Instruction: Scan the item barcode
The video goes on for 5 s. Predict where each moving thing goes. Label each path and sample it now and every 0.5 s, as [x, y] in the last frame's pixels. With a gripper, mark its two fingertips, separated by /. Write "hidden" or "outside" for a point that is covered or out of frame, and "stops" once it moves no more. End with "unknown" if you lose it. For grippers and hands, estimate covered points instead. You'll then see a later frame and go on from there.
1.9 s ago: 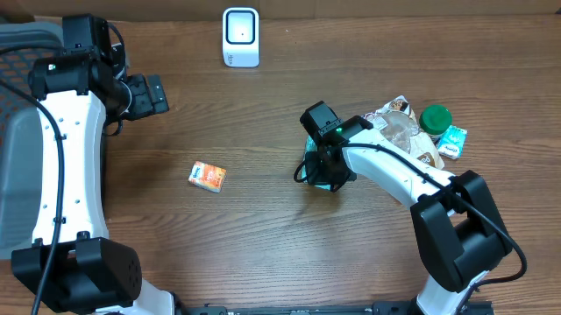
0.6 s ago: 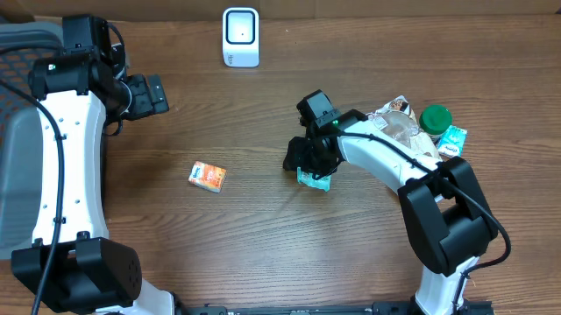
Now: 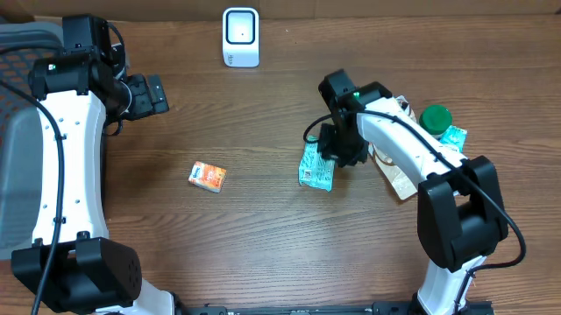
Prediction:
teal wipes packet: [317, 163] hidden hidden [306, 163] [307, 160] [301, 162] [297, 163] [300, 154] [304, 141] [309, 129] [273, 51]
robot's right gripper: [328, 161]/[338, 163] [331, 182]/[341, 184] [291, 194]/[303, 194] [322, 133]/[342, 134] [318, 143]/[333, 142] [310, 153]/[314, 153] [308, 154]/[308, 154] [312, 130]/[312, 130] [317, 126]/[317, 126] [323, 128]/[323, 128] [285, 36]/[285, 36]

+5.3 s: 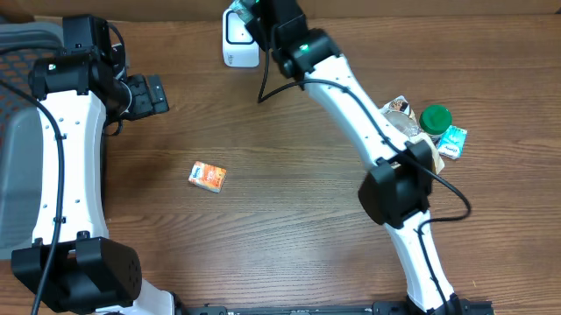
teal wipes packet: [245, 8] [238, 3] [238, 5] [243, 3] [289, 31] [351, 80] [365, 102] [379, 123] [382, 128] stops
robot's right gripper: [264, 7]/[264, 7] outside outside [252, 2]/[252, 2] [314, 45]/[314, 45] [387, 92]/[387, 92] [411, 113]/[416, 115] [418, 126]/[433, 130] [321, 95]/[339, 97] [234, 134]/[247, 130] [212, 168]/[225, 162]

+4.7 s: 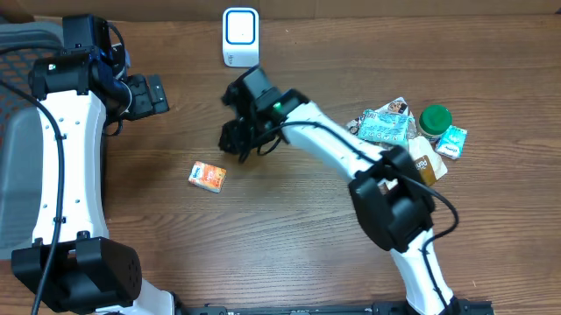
orange tissue pack: [207, 177] [207, 177] [220, 167] [236, 155] [249, 152] [249, 163] [247, 158] [245, 149] [243, 141] stops
robot's right gripper: [221, 150]/[234, 145] [214, 173]/[227, 167] [218, 173]/[224, 169] [241, 165]/[241, 165] [256, 150]/[261, 149] [243, 162]/[249, 160] [253, 180]/[258, 178] [251, 131]/[259, 129] [251, 143]/[265, 143] [246, 146]/[254, 147] [252, 155]/[252, 155]

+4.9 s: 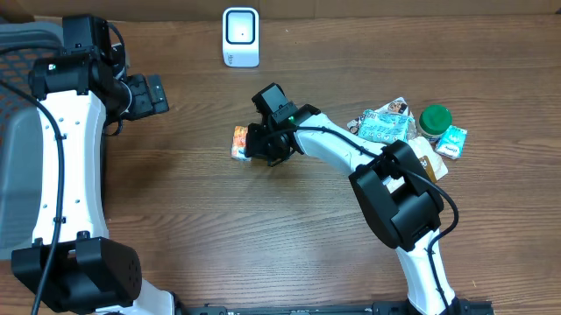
orange tissue pack: [242, 144] [241, 137] [246, 117] [278, 111] [288, 117] [285, 119] [292, 85] hidden hidden [235, 25] [240, 15]
robot's right gripper: [250, 153]/[251, 153] [248, 145]/[249, 145] [258, 129]/[258, 129] [288, 125]/[288, 125] [299, 131]/[299, 131] [291, 135]/[291, 135] [302, 97]/[302, 97] outside [253, 14]/[253, 14] [248, 24]/[248, 24] [250, 25]/[250, 24]

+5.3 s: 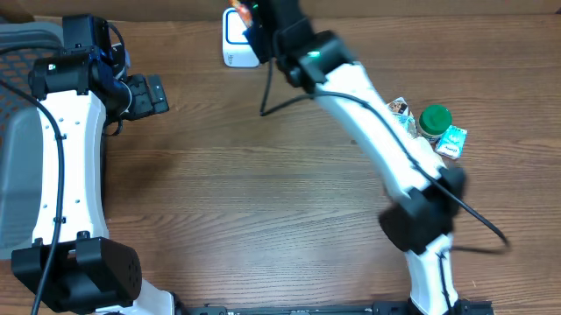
orange tissue pack: [243, 9] [305, 85] [361, 153] [371, 170] stops
robot's right gripper: [266, 24]/[266, 24] [342, 103]/[343, 103] [368, 159]/[369, 159] [379, 168]/[402, 166] [368, 118]/[400, 118] [398, 148]/[457, 147] [399, 132]/[459, 132] [405, 125]/[461, 125] [408, 161]/[459, 159] [392, 181]/[437, 176] [392, 181]/[437, 176]

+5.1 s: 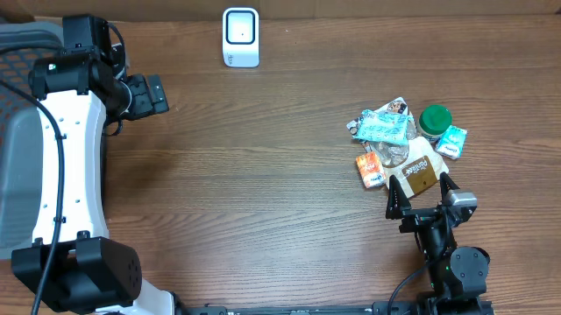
robot's left gripper: [116, 118]/[162, 103] [116, 118]/[162, 103] [118, 117]/[164, 103] [132, 110]/[186, 103] [112, 120]/[172, 119] [141, 165]/[194, 174] [153, 179]/[201, 189] stops

